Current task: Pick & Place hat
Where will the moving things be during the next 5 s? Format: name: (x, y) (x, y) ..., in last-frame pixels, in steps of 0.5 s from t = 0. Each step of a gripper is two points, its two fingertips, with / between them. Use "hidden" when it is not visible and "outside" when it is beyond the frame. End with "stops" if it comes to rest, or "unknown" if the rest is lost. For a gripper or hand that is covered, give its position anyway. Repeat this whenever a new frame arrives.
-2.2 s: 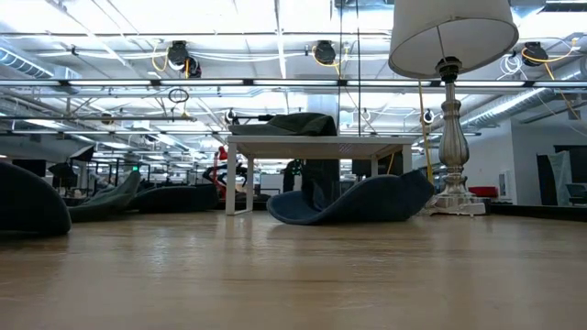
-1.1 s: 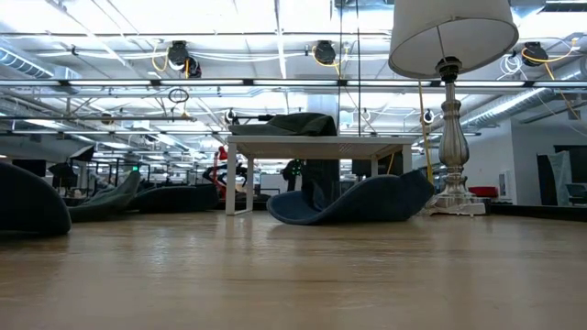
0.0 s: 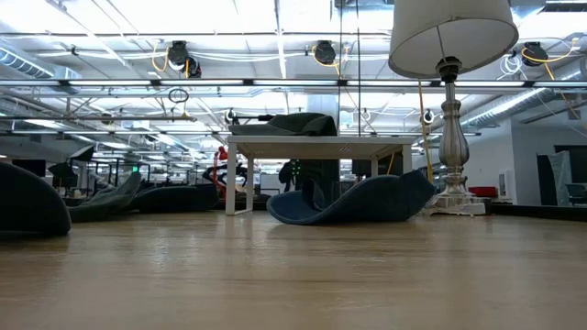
dark green baseball cap: hidden hidden hidden hidden hidden hidden hidden (241, 45) (249, 30) (249, 14) (242, 4)
robot's left gripper: outside outside outside outside outside outside outside (242, 16)/(240, 17) outside/(251, 0) outside outside

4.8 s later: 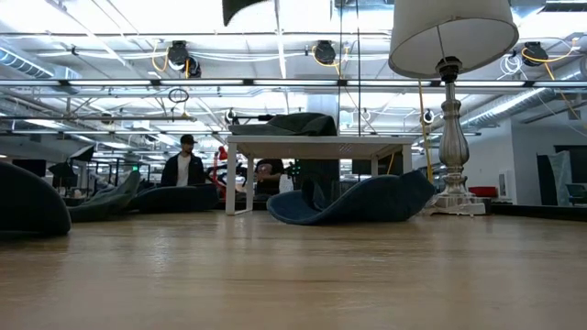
dark green baseball cap: (242, 5) (241, 4) hidden hidden hidden hidden hidden hidden hidden hidden (272, 74)
robot's left gripper: outside outside outside outside outside outside outside outside outside outside (241, 37)/(241, 36)

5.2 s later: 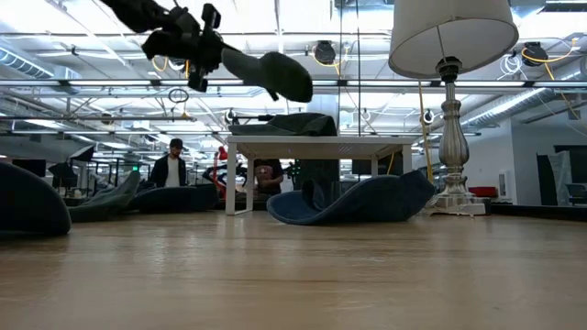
dark green baseball cap: (272, 74) (278, 79) (277, 90) (281, 102) (283, 110) stops
robot's left gripper: (240, 54)/(240, 54) (239, 69)/(239, 68) (236, 77)/(236, 76) (241, 88)/(241, 87) (242, 108)/(244, 96) (225, 126)/(231, 107) (204, 129)/(214, 110) (199, 80)/(205, 59) (151, 102)/(169, 86) (121, 133)/(149, 124) (112, 159)/(144, 158)

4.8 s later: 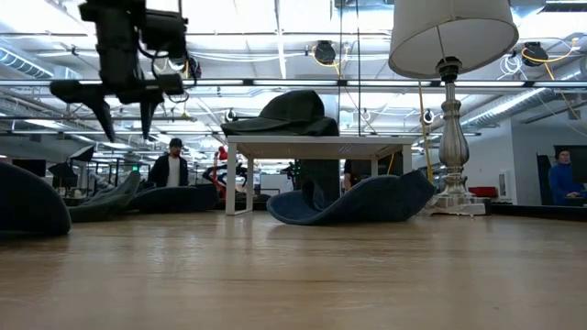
dark green baseball cap: (96, 204) (96, 204) (96, 204) (88, 201) (96, 191) (116, 160) (174, 99) (218, 35) hidden hidden hidden
robot's left gripper: (115, 144)/(146, 141) (108, 176)/(140, 180) (105, 185)/(136, 190) (95, 195)/(117, 199) (110, 181)/(111, 181) (132, 120)/(133, 119) (166, 49)/(167, 48) outside outside outside outside

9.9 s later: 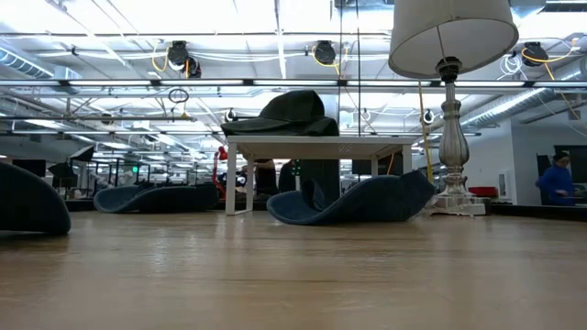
dark green baseball cap: hidden hidden hidden hidden hidden hidden (235, 17) (228, 62) (251, 72) (270, 92) (277, 102)
robot's left gripper: outside outside outside outside outside outside (183, 1)/outside (175, 52)/(175, 51) (200, 59)/(200, 58) (228, 83)/(228, 82) (234, 109)/(234, 109)

